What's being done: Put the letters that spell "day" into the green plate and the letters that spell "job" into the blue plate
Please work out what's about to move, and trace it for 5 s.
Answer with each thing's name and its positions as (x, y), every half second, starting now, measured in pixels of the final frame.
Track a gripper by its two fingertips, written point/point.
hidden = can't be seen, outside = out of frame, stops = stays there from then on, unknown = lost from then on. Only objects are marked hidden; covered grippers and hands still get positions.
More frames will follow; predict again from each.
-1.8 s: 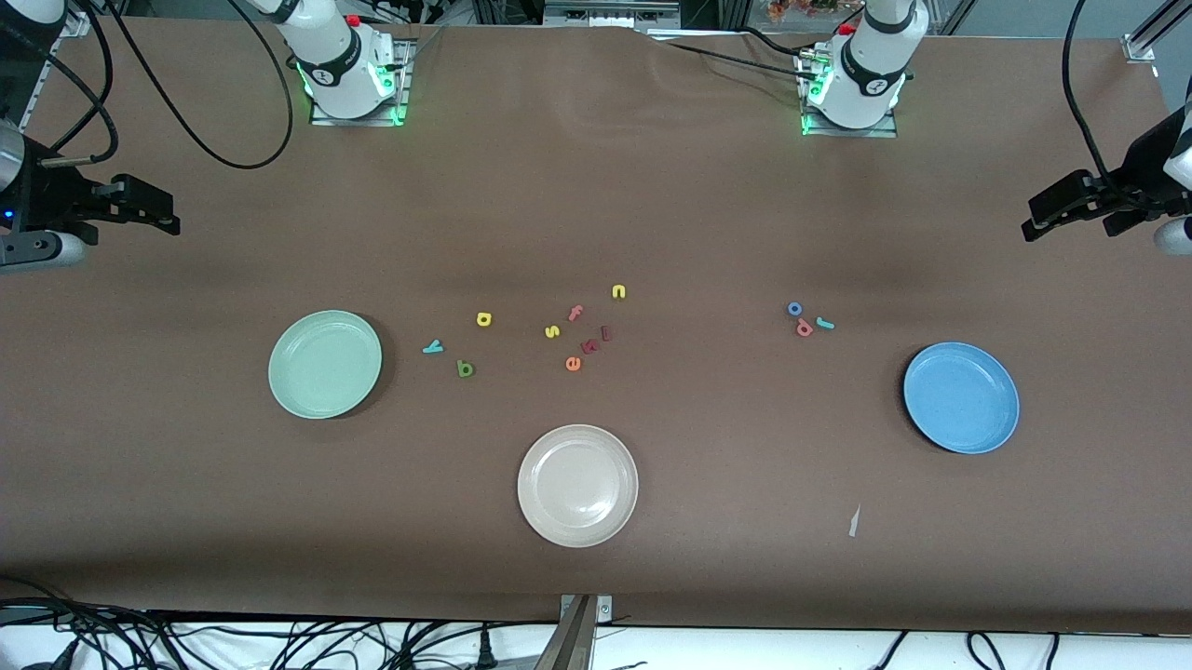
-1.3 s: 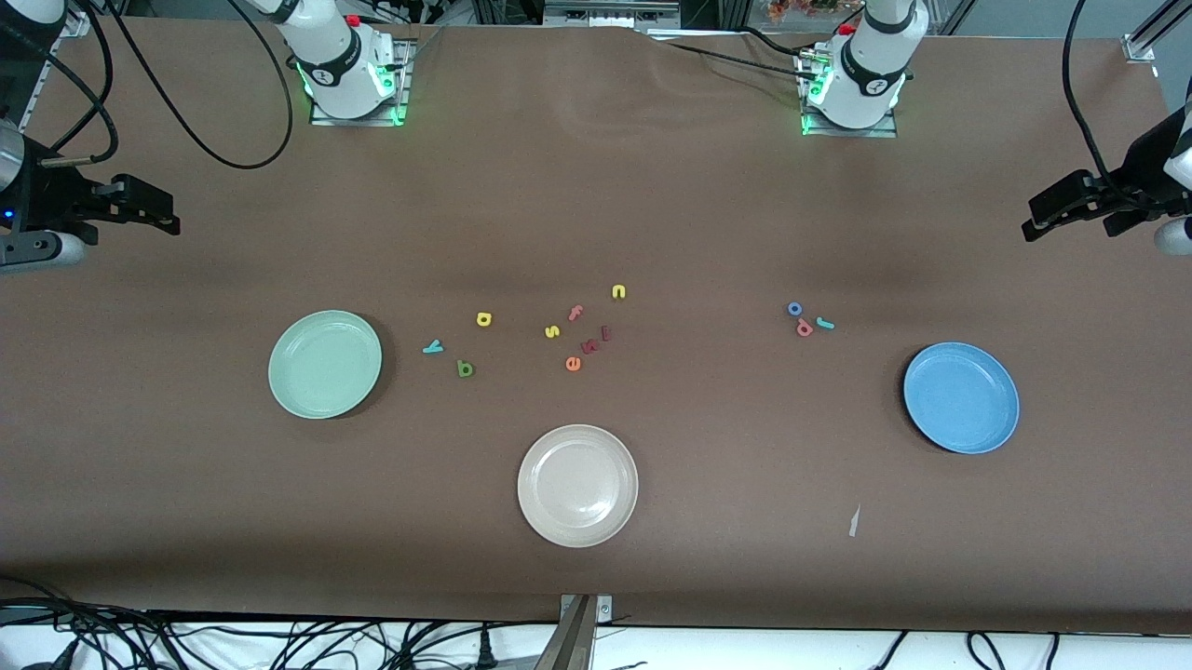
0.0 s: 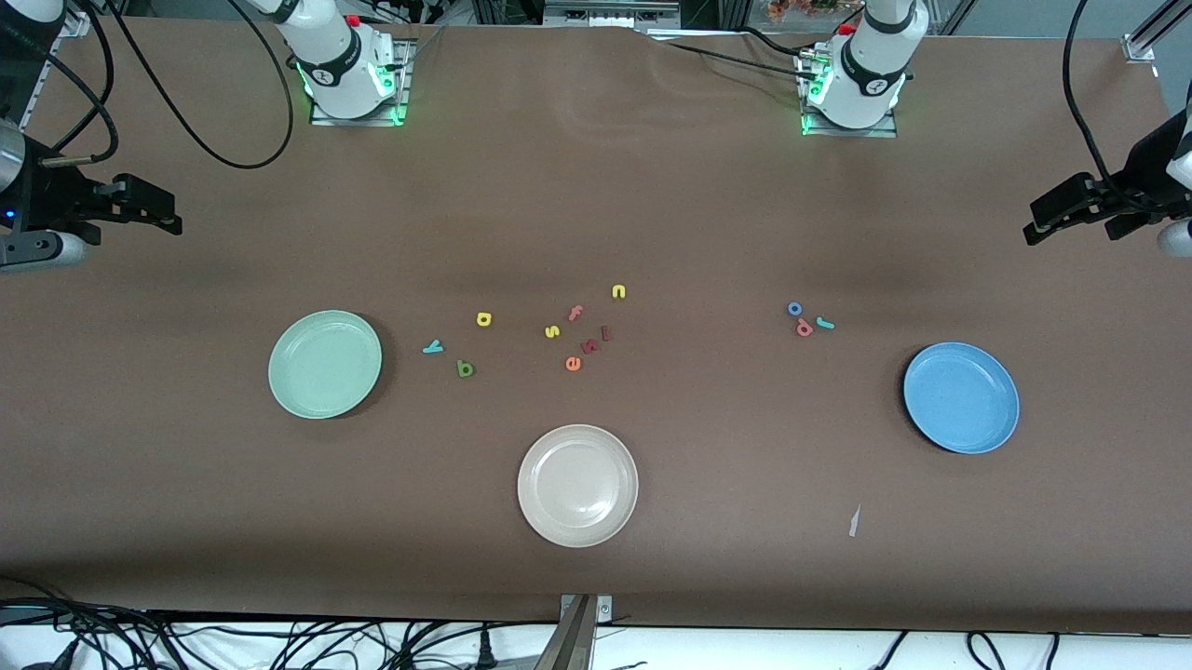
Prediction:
robot's left gripper: (1026, 238)/(1102, 233) (1028, 240)/(1103, 234) (1028, 240)/(1103, 234) (1029, 240)/(1105, 235) (1032, 241)/(1109, 234) (1032, 242)/(1108, 236) (1011, 266)/(1081, 258) (981, 299)/(1042, 282) (936, 306)/(983, 275) (901, 319)/(934, 282) (858, 333)/(880, 292)
robot's right gripper: (103, 237)/(177, 227) (103, 237)/(177, 227) (104, 237)/(178, 227) (104, 237)/(178, 227) (104, 237)/(178, 227) (126, 245)/(196, 234) (203, 288)/(269, 273) (297, 321)/(358, 311) (367, 335)/(421, 324) (389, 345)/(439, 334) (398, 351)/(446, 338)

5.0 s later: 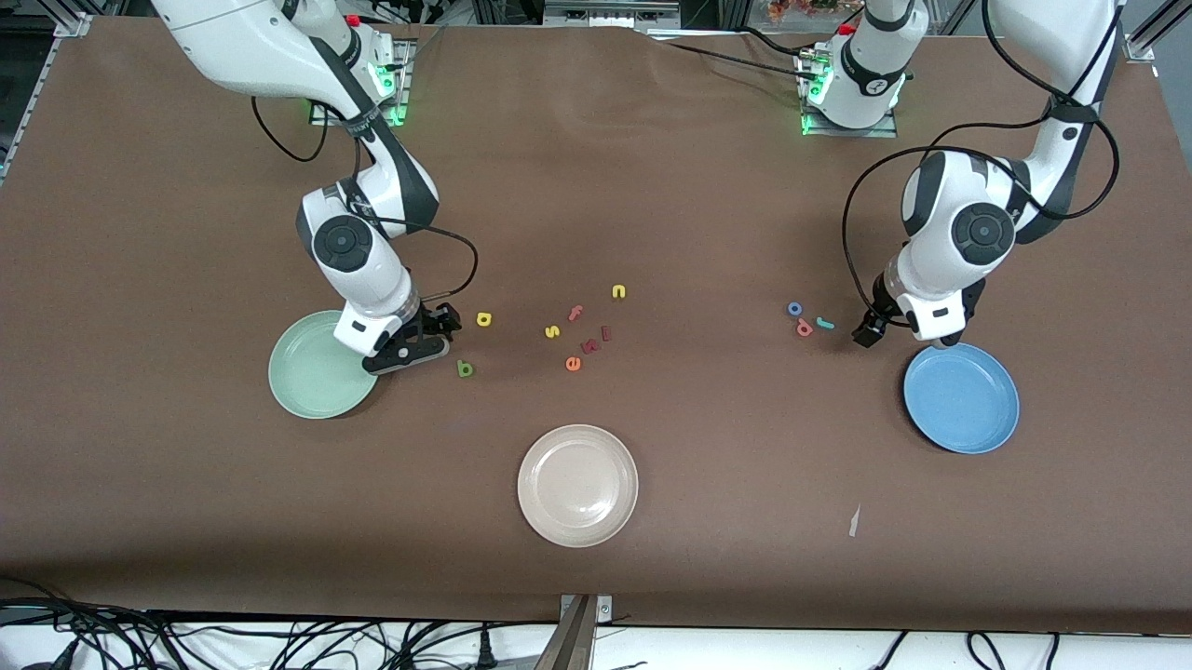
robot's left gripper: (858, 334)/(879, 292) (847, 344)/(864, 301) (827, 344)/(844, 306) (824, 349)/(839, 311) (818, 348)/(832, 315) (818, 344)/(829, 315) (816, 340)/(826, 315) (820, 335)/(829, 312) stops
robot's right gripper: (398, 351)/(446, 338) (411, 355)/(457, 340) (415, 350)/(459, 335) (420, 351)/(456, 338) (428, 351)/(447, 344) (414, 351)/(433, 345) (328, 359)/(348, 351) (298, 358)/(343, 341) (386, 371)/(434, 355) (419, 385)/(466, 370) (443, 383)/(485, 368)

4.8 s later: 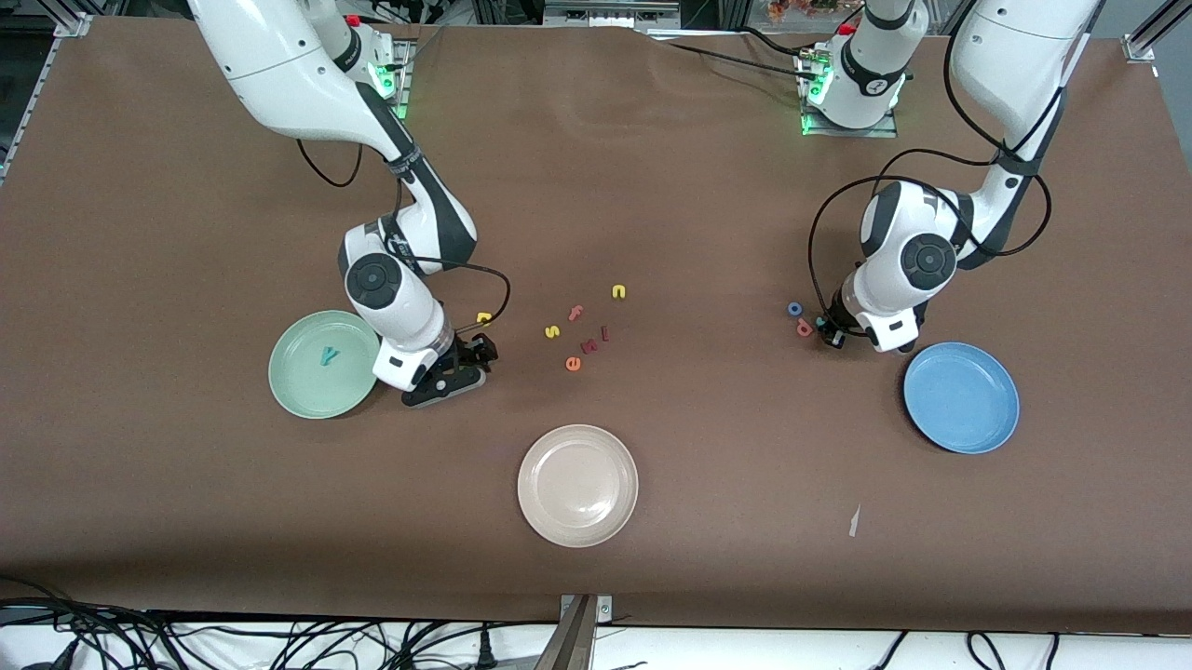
teal letter j: (823, 324) (823, 324) (823, 324) (857, 333) (921, 348) (959, 361) (957, 373) (956, 374) (956, 374) hidden (956, 374)
robot's left gripper: (824, 329)/(829, 315) (824, 327)/(827, 318) (825, 328)/(827, 323) (854, 337)/(854, 332) (925, 355)/(925, 349) (974, 368)/(974, 363) (965, 379)/(966, 372) (961, 393)/(966, 365) (917, 384)/(924, 356) (858, 366)/(869, 339) (817, 337)/(830, 313)
robot's right gripper: (439, 384)/(484, 368) (446, 385)/(482, 372) (447, 383)/(478, 372) (451, 375)/(477, 366) (460, 370)/(473, 365) (433, 373)/(447, 369) (318, 345)/(337, 337) (339, 329)/(388, 314) (433, 306)/(483, 299) (456, 307)/(503, 307) (463, 310)/(504, 310)

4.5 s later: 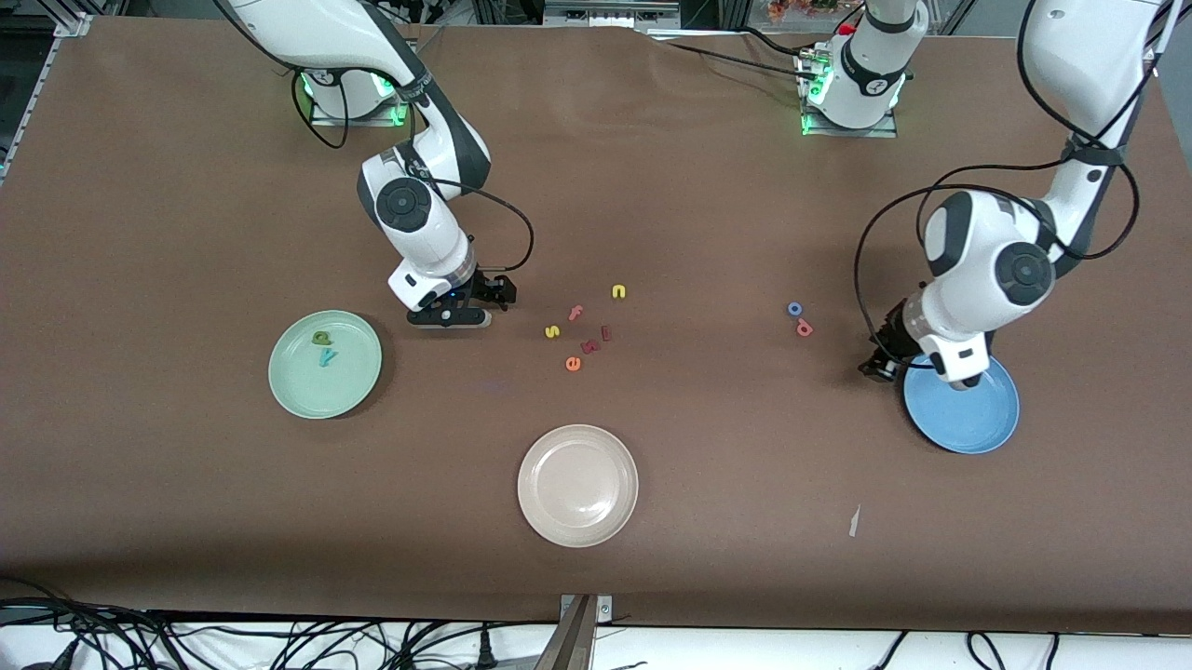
red letter b: (803, 328) (803, 328) (803, 328) (803, 328) hidden hidden hidden hidden hidden hidden (935, 378)
robot's left gripper: (863, 368)/(873, 341) (817, 338)/(831, 313) (809, 336)/(822, 312) (798, 337)/(811, 314) (794, 336)/(806, 314) (798, 335)/(809, 316) (798, 334)/(808, 316) (799, 333)/(806, 319) (812, 341)/(818, 328) (906, 361)/(911, 347) (947, 375)/(954, 361)
robot's right gripper: (456, 306)/(502, 306) (462, 309)/(503, 310) (467, 312)/(502, 312) (471, 314)/(495, 314) (475, 315)/(490, 315) (463, 321)/(476, 320) (345, 326)/(362, 322) (297, 326)/(344, 314) (261, 320)/(319, 313) (213, 287)/(280, 279) (179, 267)/(249, 260)

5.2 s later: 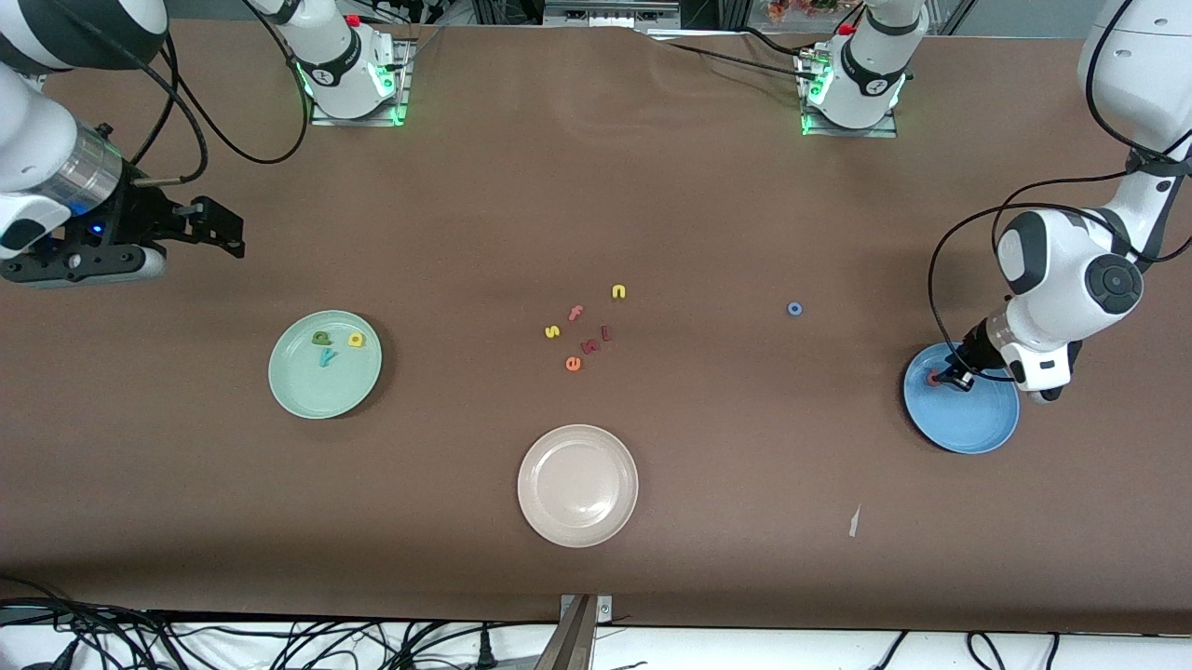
robot's left gripper: (942, 378)/(951, 361) (920, 385)/(937, 352) (842, 361)/(857, 326) (812, 337)/(823, 301) (786, 324)/(797, 291) (783, 321)/(793, 290) (785, 321)/(792, 296) (789, 322)/(796, 298) (793, 323)/(800, 301) stops
robot's right gripper: (166, 257)/(238, 250) (158, 239)/(229, 234) (161, 237)/(233, 231) (159, 236)/(231, 232) (148, 237)/(219, 234) stops

